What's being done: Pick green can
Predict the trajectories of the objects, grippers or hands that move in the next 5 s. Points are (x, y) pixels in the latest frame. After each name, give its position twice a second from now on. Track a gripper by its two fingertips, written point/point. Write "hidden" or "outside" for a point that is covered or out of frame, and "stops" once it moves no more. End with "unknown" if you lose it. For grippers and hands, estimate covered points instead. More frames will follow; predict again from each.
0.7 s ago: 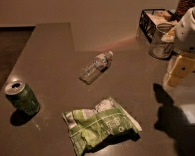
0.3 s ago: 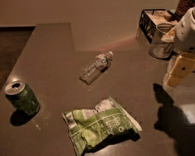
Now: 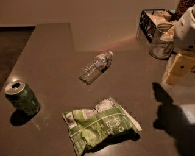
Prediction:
robot gripper: (165, 87)/(161, 38) (149, 81)/(145, 34) (132, 81)/(126, 33) (113, 86)/(106, 34) (83, 100)/(78, 39) (75, 100)/(72, 41) (61, 103)/(63, 48) (51, 107)/(55, 54) (38, 111)/(44, 59) (27, 115)/(32, 63) (20, 112)/(25, 74)

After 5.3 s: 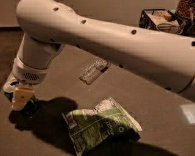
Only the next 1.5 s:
green soda can: (21, 97) (18, 93) (11, 86) (7, 82)
robot gripper: (16, 108)/(21, 82) (14, 103)/(19, 81) (7, 96)/(13, 74) (2, 92)/(9, 70)

